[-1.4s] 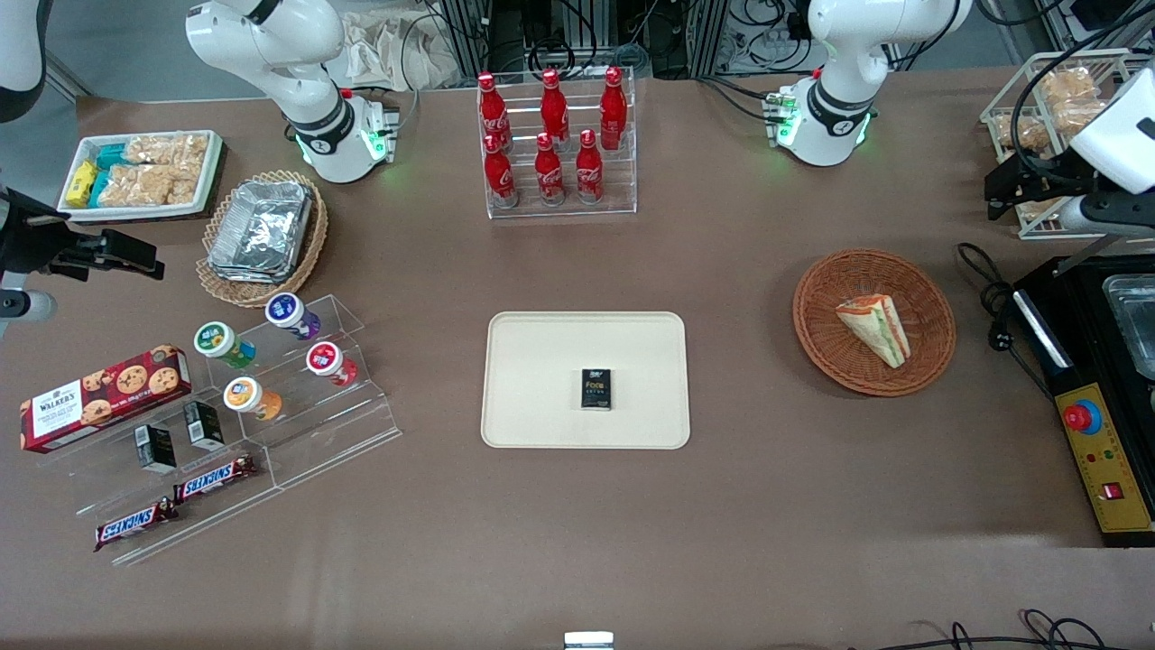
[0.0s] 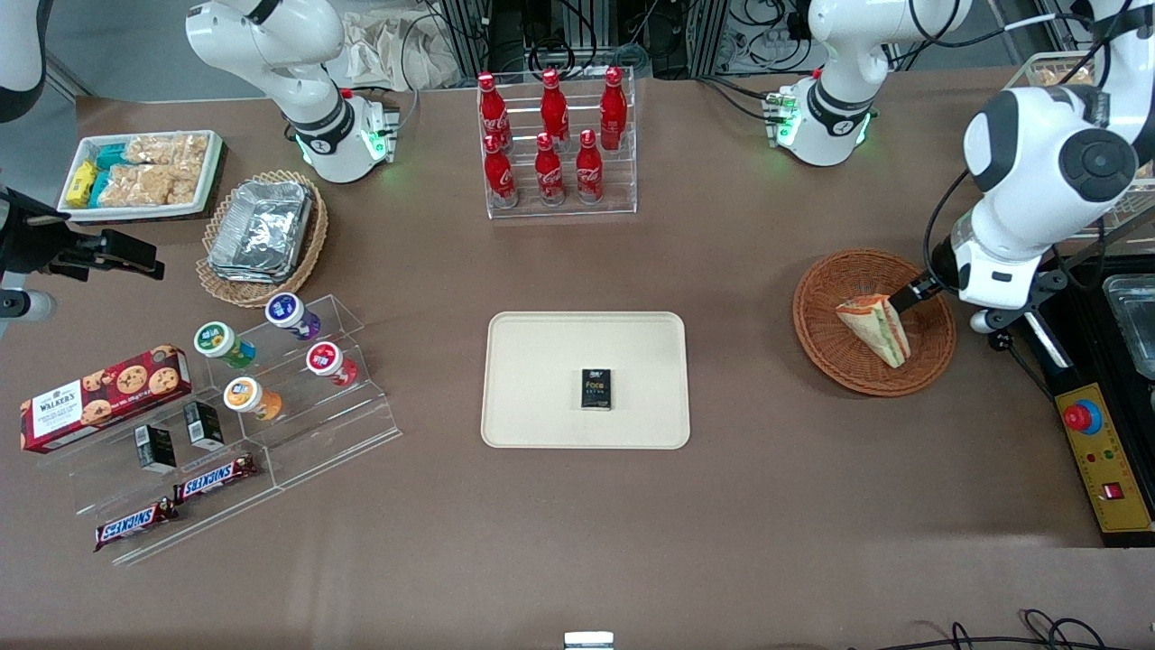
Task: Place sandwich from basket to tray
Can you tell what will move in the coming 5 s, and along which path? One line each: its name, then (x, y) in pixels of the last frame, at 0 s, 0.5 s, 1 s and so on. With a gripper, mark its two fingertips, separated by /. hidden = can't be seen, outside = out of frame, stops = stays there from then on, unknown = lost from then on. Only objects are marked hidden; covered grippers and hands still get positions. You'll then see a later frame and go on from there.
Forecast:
triangular wrapped sandwich: (875, 329) (875, 329) (875, 329) (872, 337) (868, 345) (776, 364) (692, 385) (664, 389) stops
gripper: (897, 308)/(941, 279) (874, 340)/(906, 307) (861, 343)/(888, 314) (868, 339)/(879, 327) (897, 327)/(908, 322) (765, 345)/(776, 343) (676, 373)/(685, 373) (653, 377)/(661, 377) (640, 380)/(678, 381) (663, 391)/(717, 387) (770, 386)/(830, 370)

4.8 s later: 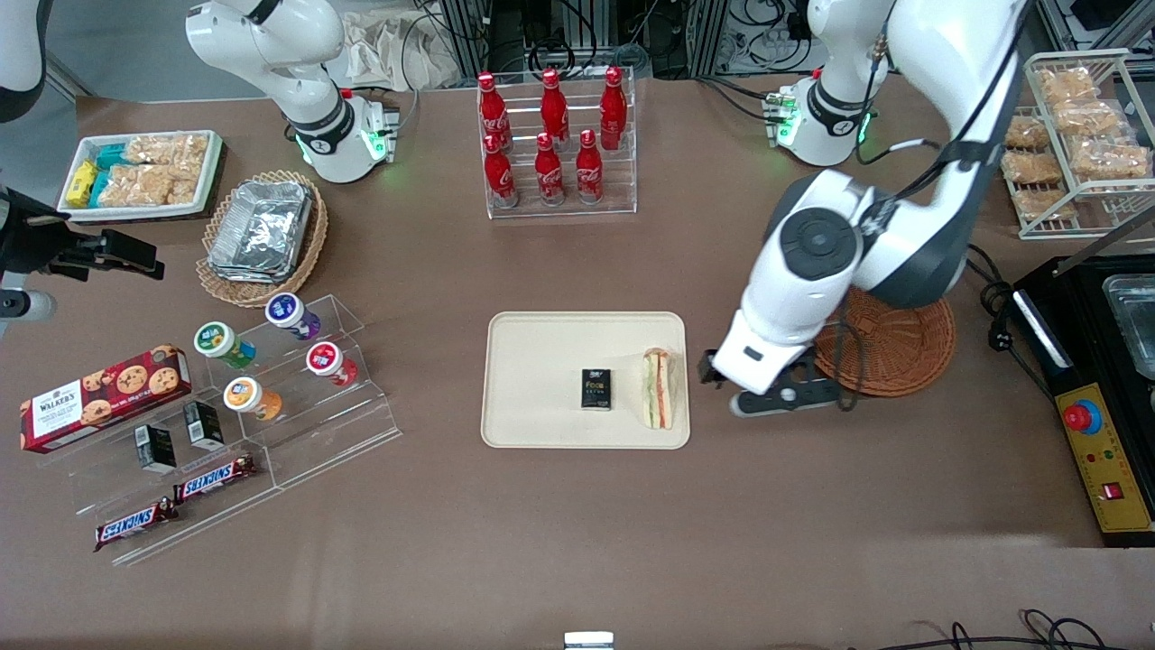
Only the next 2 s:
gripper: (719, 387)/(777, 377) (856, 357)/(922, 342) (1007, 310)/(1082, 304) (1033, 303)/(1107, 302) (999, 307)/(1072, 310)

